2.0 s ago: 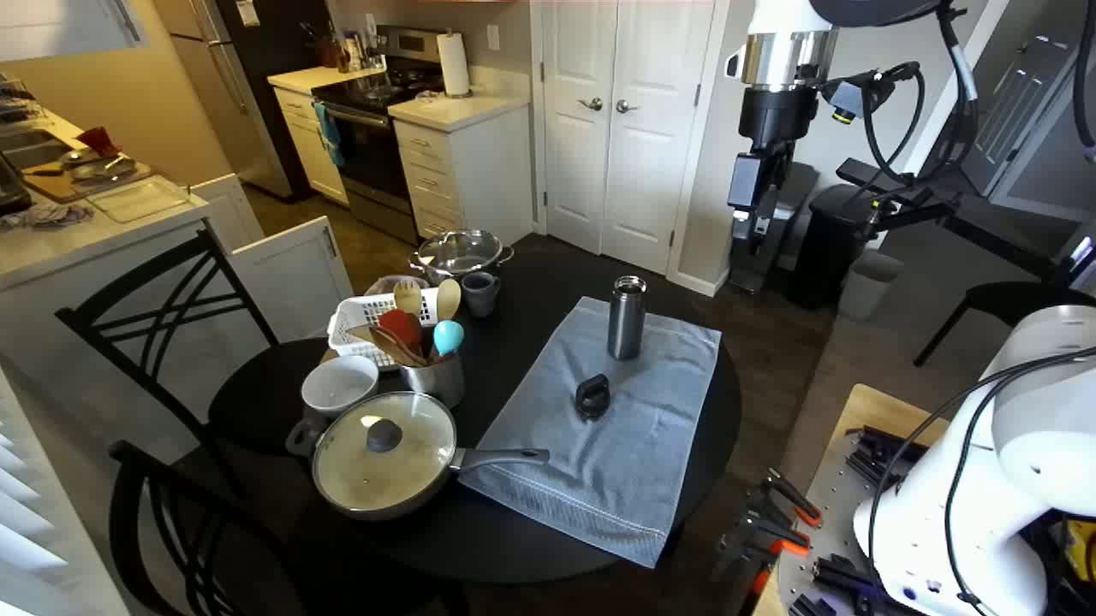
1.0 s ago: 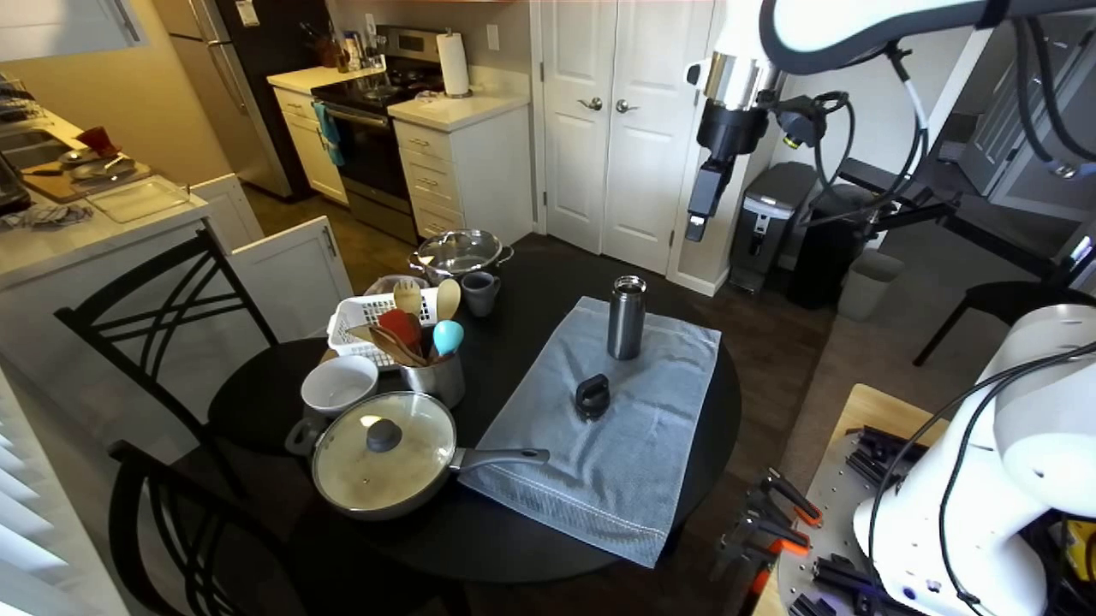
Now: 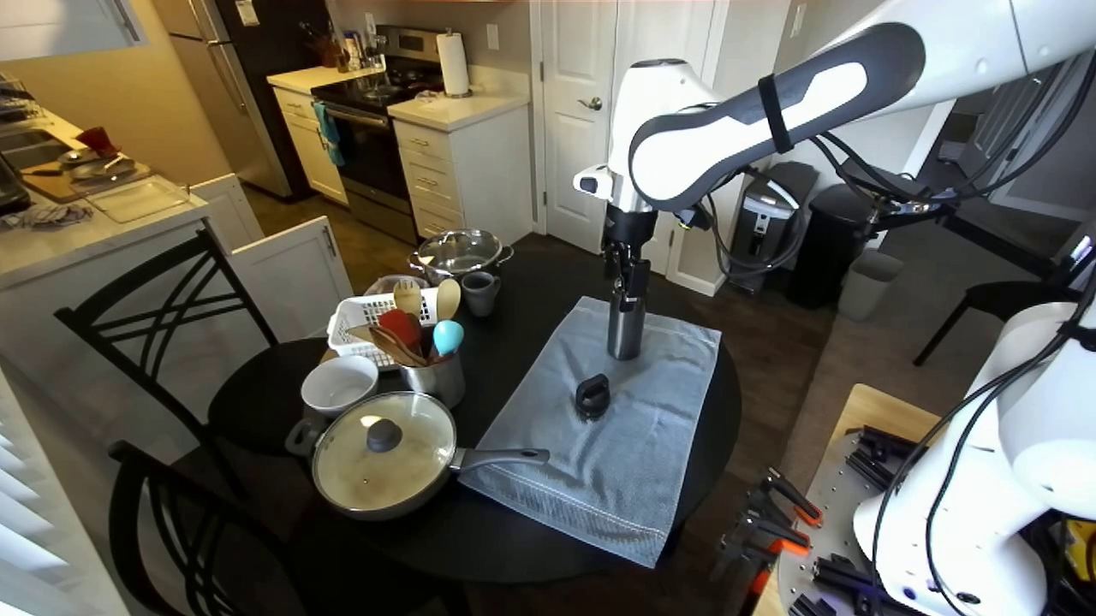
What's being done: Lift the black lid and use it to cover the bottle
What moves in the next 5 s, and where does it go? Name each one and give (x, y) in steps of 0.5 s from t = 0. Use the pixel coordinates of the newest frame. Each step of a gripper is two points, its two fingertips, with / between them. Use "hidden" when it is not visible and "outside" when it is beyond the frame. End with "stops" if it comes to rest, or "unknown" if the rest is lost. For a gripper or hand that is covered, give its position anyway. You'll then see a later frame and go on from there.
gripper: (610, 279)/(625, 309) (607, 277)/(623, 308) (570, 304)/(587, 341) (589, 366)/(606, 398) (574, 350)/(591, 379) (566, 364)/(586, 391) (562, 344)/(586, 365) (567, 356)/(594, 375) (578, 369)/(606, 386) (587, 375)/(615, 392) (587, 372)/(611, 393)

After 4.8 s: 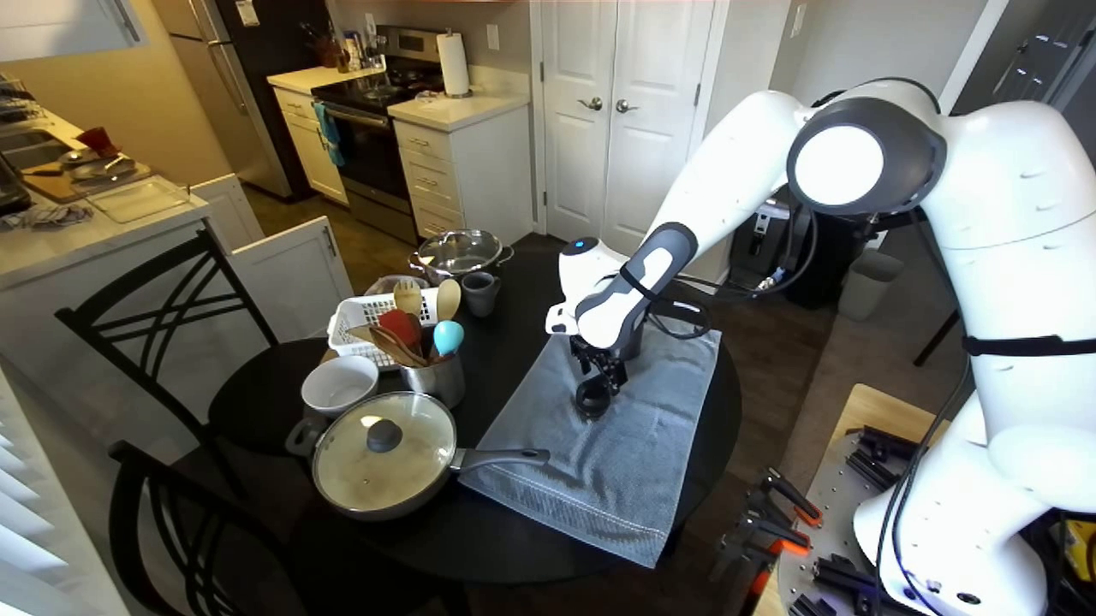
black lid: (592, 397) (592, 397) (592, 397) (589, 391) (591, 368) (592, 319) (598, 282) (609, 263) (626, 257) (632, 260) (634, 264)
gripper: (588, 373)/(614, 392) (587, 372)/(607, 395) (587, 378)/(596, 391) (584, 382)/(588, 388) (583, 356)/(587, 363) (579, 297)/(582, 304) (595, 266)/(598, 274) (604, 248)/(607, 255) (623, 247)/(624, 254) (633, 251)/(633, 257) (630, 253)/(630, 259)

